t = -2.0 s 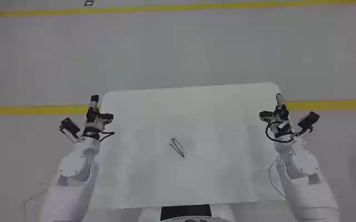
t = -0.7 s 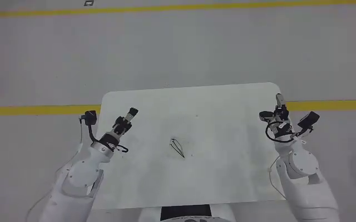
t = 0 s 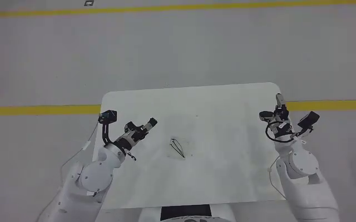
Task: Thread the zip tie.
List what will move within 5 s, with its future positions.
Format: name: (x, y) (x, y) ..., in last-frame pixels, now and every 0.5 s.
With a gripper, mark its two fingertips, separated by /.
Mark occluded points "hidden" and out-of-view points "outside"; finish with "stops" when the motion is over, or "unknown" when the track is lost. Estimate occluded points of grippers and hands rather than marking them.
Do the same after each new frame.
robot's left gripper: (133, 127)/(155, 120) (134, 127)/(157, 121) (143, 134)/(173, 137) (143, 135)/(174, 138) (146, 137)/(177, 140) (146, 137)/(177, 140) (153, 136)/(185, 145) (155, 143)/(187, 150) (154, 145)/(184, 147) (156, 145)/(186, 147) (158, 145)/(188, 147)

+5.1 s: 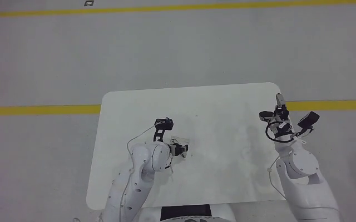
robot's left gripper: (158, 145)/(188, 147) (161, 145)/(191, 148) (165, 146)/(194, 149) (174, 146)/(184, 147) (170, 147)/(181, 148) (165, 145)/(177, 146) (171, 146)/(179, 147) (171, 146)/(178, 146) (174, 146)/(174, 146) stops

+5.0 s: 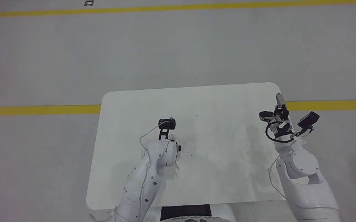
robot's left gripper: (173, 145)/(173, 145) (173, 142)/(174, 142) (174, 138)/(174, 138) (167, 138)/(181, 139) (169, 139)/(180, 140) (170, 141)/(178, 141) (171, 141)/(176, 141) (169, 141)/(176, 142) (168, 141)/(176, 142) (171, 142)/(174, 142) (172, 141)/(172, 141)

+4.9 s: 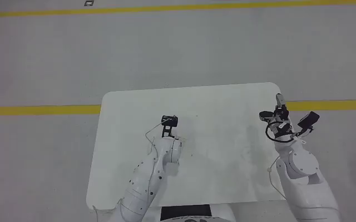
robot's left gripper: (172, 141)/(173, 141) (171, 142)/(172, 142) (165, 141)/(178, 143) (167, 142)/(179, 143) (171, 143)/(182, 144) (171, 142)/(182, 144) (175, 143)/(176, 143) (172, 142)/(181, 144) (173, 144)/(181, 144) (176, 145)/(177, 145) (178, 144)/(178, 144)

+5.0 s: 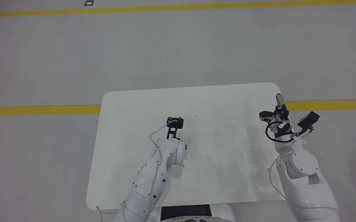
black zip tie: hidden (181, 148) (179, 147) (176, 146) (174, 145) (172, 147) (171, 149) (166, 143) (159, 132) (159, 136) (156, 133)
robot's left gripper: (178, 144)/(178, 144) (180, 143)/(180, 143) (182, 142)/(182, 142) (180, 138)/(180, 138) (176, 141)/(176, 141) (175, 144)/(175, 144) (172, 145)/(172, 145) (172, 141)/(172, 141) (162, 127)/(162, 127) (162, 132)/(162, 131) (159, 128)/(158, 128)

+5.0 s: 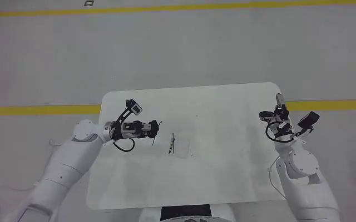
black zip tie: (156, 133) (153, 133) (152, 133) (152, 133) (152, 133) (153, 133) (150, 137) stops
robot's left gripper: (159, 128)/(158, 128) (155, 129)/(155, 128) (155, 129)/(155, 128) (155, 129)/(155, 128) (155, 129)/(155, 128) (156, 129)/(155, 129) (153, 132)/(153, 131) stops
robot's right gripper: (280, 93)/(263, 112) (266, 92)/(254, 110) (209, 102)/(215, 118) (210, 100)/(216, 116) (181, 103)/(186, 120) (169, 101)/(174, 120) (169, 101)/(174, 120) (162, 107)/(164, 131) (162, 109)/(161, 139) (162, 109)/(160, 139) (158, 118)/(156, 133)

